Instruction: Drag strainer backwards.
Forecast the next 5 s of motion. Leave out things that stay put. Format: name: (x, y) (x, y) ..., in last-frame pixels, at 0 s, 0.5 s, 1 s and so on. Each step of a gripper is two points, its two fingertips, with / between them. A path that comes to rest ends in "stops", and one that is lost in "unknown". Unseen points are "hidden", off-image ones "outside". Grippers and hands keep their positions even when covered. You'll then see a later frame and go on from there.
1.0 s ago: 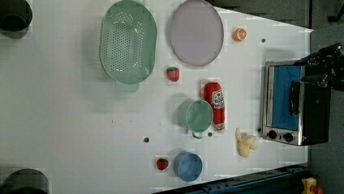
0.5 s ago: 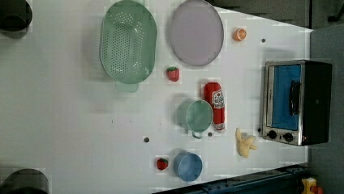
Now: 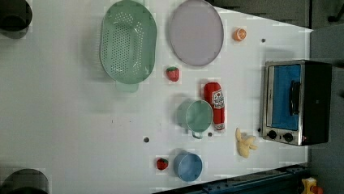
green oval strainer: (128, 42) (128, 42) (128, 42) (128, 42) (128, 42) (129, 47) (127, 54) (131, 66) (132, 82) (132, 102) (131, 124)
black two-finger gripper: outside (152, 83)/(168, 111) (144, 65)/(155, 97) (142, 40)/(146, 72) (140, 43)/(141, 70) (120, 53)/(123, 84) (113, 60)/(117, 90) (122, 74)/(126, 103) (121, 92)/(126, 120) (118, 111)/(125, 140) (118, 132)/(125, 160)

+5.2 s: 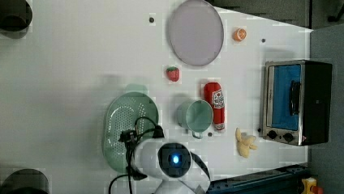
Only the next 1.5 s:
green oval strainer: (131, 133) (130, 139) (129, 145) (128, 151)
black two-finger gripper: (119, 140)/(126, 168) (131, 123)/(138, 152) (143, 105)/(149, 136) (154, 90)/(160, 122)

